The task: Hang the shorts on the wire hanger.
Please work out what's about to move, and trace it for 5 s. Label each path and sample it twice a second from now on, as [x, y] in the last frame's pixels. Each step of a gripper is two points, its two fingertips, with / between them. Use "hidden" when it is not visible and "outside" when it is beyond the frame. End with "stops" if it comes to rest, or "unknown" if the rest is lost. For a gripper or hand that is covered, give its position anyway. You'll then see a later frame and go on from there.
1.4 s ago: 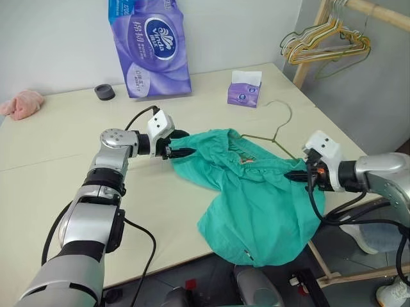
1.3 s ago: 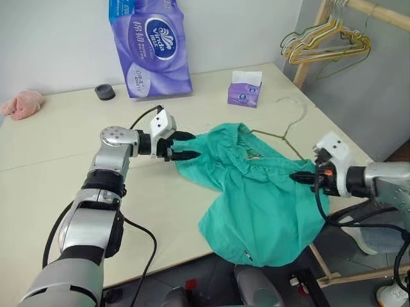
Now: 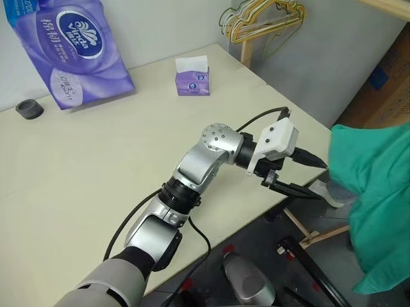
green shorts: [381, 198] [381, 187] [390, 194] [389, 180] [390, 178] [388, 189] [386, 178] [388, 185] [379, 187] [370, 182] [375, 171]
left gripper: [327, 168]/[322, 198] [352, 139]/[355, 172] [358, 118]/[369, 150] [356, 113]/[369, 144] [363, 125]/[371, 159] [370, 121]/[378, 156] [366, 108]/[376, 142] [369, 104]/[379, 138] [369, 103]/[379, 138] [361, 102]/[371, 137] [299, 113]/[307, 138]

